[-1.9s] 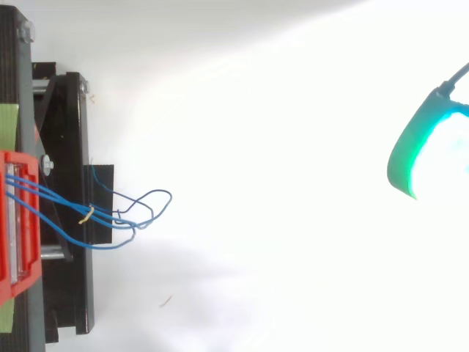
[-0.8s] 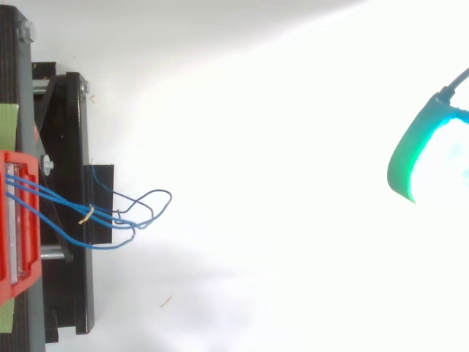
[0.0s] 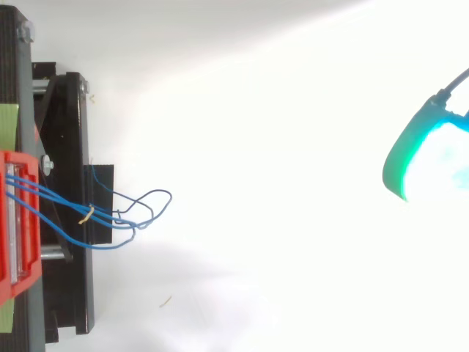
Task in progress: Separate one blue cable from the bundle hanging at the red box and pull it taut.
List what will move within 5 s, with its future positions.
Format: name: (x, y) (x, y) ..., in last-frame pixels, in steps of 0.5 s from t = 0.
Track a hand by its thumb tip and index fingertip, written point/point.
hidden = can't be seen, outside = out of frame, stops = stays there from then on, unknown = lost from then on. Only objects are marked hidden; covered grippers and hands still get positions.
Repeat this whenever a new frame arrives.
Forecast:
five-fingered robot hand: (468, 330)/(418, 208) (468, 315)/(406, 193) (468, 297)/(388, 177) (468, 287)/(339, 173) (430, 275)/(291, 176) (365, 265)/(250, 180) (327, 259)/(226, 175) (300, 251)/(210, 168) (268, 242)/(191, 163) (246, 233)/(175, 159) (238, 231)/(170, 156)

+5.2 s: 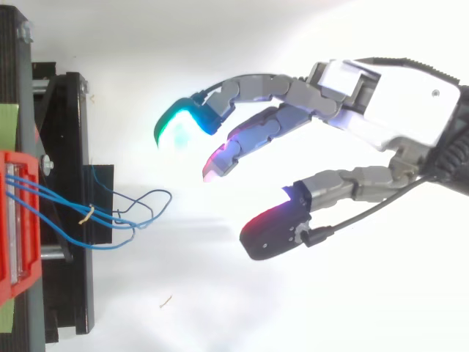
blue cable: (110, 218) (110, 218) (110, 218) (110, 218) (110, 221) (110, 225) (110, 236) (109, 243) (109, 247) (117, 232) (123, 220)
blue cable with yellow tie: (95, 214) (95, 214) (95, 214) (95, 214) (95, 218) (95, 223) (97, 233) (98, 239) (99, 241) (107, 227) (113, 215)
blue cable: (82, 243) (82, 243) (82, 243) (82, 243) (82, 244) (82, 246) (83, 262) (84, 273) (85, 282) (89, 271) (82, 270)
five-fingered robot hand: (236, 232)/(169, 156) (229, 239)/(163, 161) (207, 243)/(144, 170) (170, 265)/(116, 205) (158, 274)/(107, 216) (152, 279)/(103, 222) (137, 303)/(89, 248) (129, 310)/(85, 265) (126, 307)/(88, 275) (133, 285)/(100, 261) (140, 271)/(115, 254)

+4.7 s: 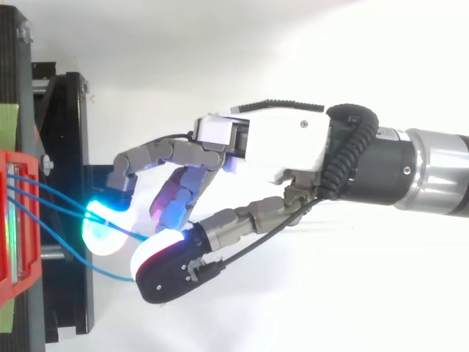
blue cable: (119, 229) (126, 214) (128, 205) (130, 196) (132, 186) (140, 172) (146, 164) (146, 174) (149, 166) (153, 159) (153, 160)
blue cable with yellow tie: (109, 223) (116, 210) (119, 202) (122, 195) (125, 187) (128, 175) (131, 168) (132, 176) (132, 174) stops
blue cable: (91, 266) (75, 273) (75, 271) (74, 269) (73, 268) stops
five-fingered robot hand: (133, 277)/(100, 255) (144, 267)/(125, 253) (144, 248)/(128, 243) (143, 228)/(132, 233) (143, 209)/(136, 224) (159, 197)/(145, 196) (172, 194)/(154, 183) (176, 218)/(163, 212) (178, 207)/(163, 200) (179, 195)/(164, 188) (179, 197)/(165, 191)

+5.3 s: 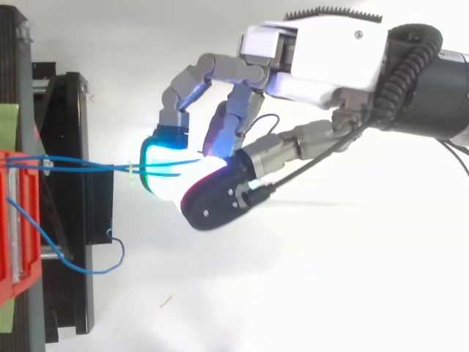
blue cable: (152, 165) (152, 165) (152, 168) (152, 168) (152, 167) (150, 168) (152, 168) (150, 168) (147, 171) (149, 178) (153, 188)
blue cable with yellow tie: (130, 171) (130, 171) (130, 175) (131, 181) (132, 179) (131, 181) (133, 204) (130, 210) (130, 205) (129, 191) (126, 201)
five-fingered robot hand: (178, 203)/(166, 200) (167, 188)/(166, 199) (168, 192)/(166, 201) (180, 215)/(168, 203) (185, 225)/(170, 204) (173, 208)/(169, 205) (188, 232)/(180, 205) (173, 201)/(171, 206) (181, 219)/(164, 206) (161, 175)/(158, 203) (166, 198)/(152, 200)

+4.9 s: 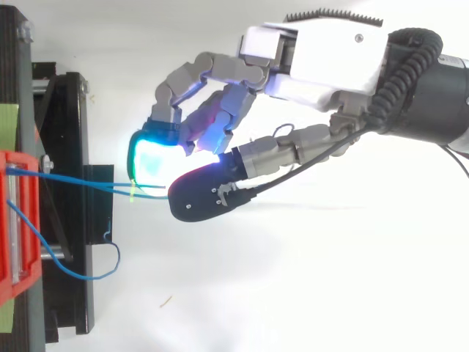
blue cable: (154, 186) (150, 195) (149, 199) (149, 184) (149, 177) (150, 182) (150, 186) (151, 187) (151, 195) (149, 216) (152, 216)
blue cable with yellow tie: (132, 194) (104, 228) (99, 205) (99, 206) (99, 206) (99, 206) (99, 206) (99, 206) (98, 209) (97, 216) (95, 224)
five-fingered robot hand: (166, 193)/(152, 197) (169, 219)/(151, 213) (166, 221)/(151, 221) (162, 208)/(152, 214) (163, 201)/(154, 208) (165, 208)/(156, 211) (171, 187)/(169, 218) (172, 199)/(170, 215) (175, 211)/(170, 222) (183, 232)/(171, 242) (191, 234)/(182, 244)

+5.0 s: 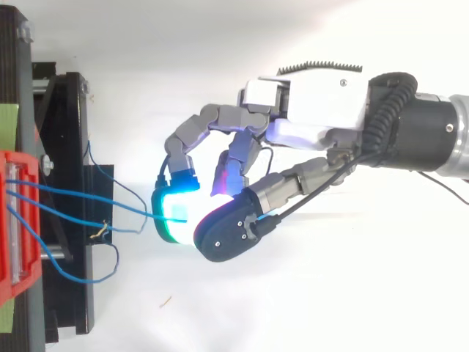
five-fingered robot hand: (191, 234)/(182, 244) (195, 239)/(187, 248) (195, 248)/(185, 253) stops

